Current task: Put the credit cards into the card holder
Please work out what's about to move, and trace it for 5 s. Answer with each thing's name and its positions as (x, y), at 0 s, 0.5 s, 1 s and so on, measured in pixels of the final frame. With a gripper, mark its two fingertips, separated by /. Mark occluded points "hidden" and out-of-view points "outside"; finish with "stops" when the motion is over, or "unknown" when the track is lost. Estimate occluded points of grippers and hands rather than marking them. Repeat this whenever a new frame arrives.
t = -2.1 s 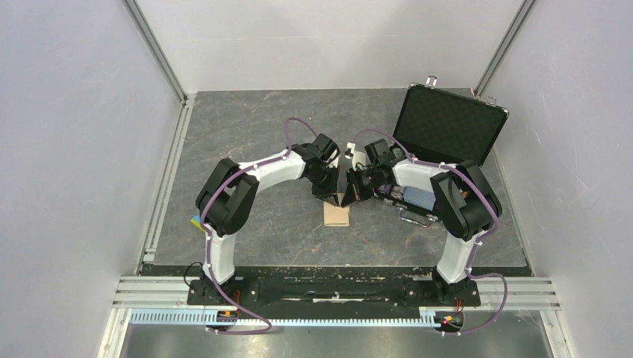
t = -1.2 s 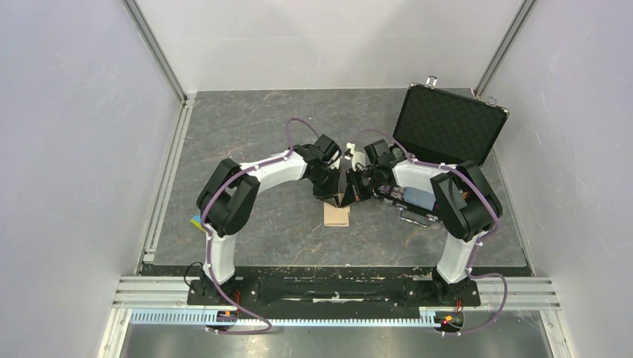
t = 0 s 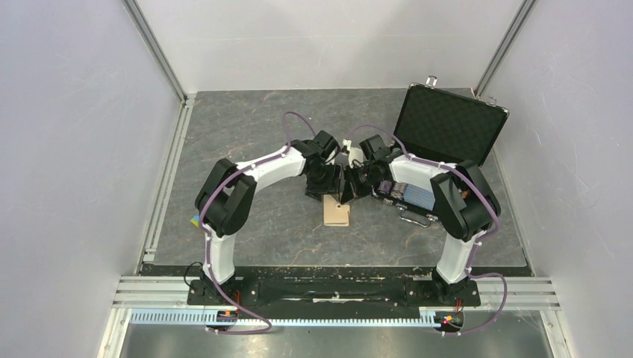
robot's left gripper: (322, 200)/(339, 200) (304, 173)/(322, 163) (277, 173)/(289, 159) (265, 161)/(279, 149) (255, 159)/(279, 159) (229, 174)/(254, 168) (228, 181)/(254, 180) (226, 172)/(251, 171) stops
robot's right gripper: (341, 202)/(341, 202) (343, 171)/(360, 170) (344, 174)/(363, 175) (363, 177)/(386, 177) (392, 172)/(419, 173) (423, 189)/(453, 195) (434, 172)/(464, 180) (427, 172)/(457, 176) stops

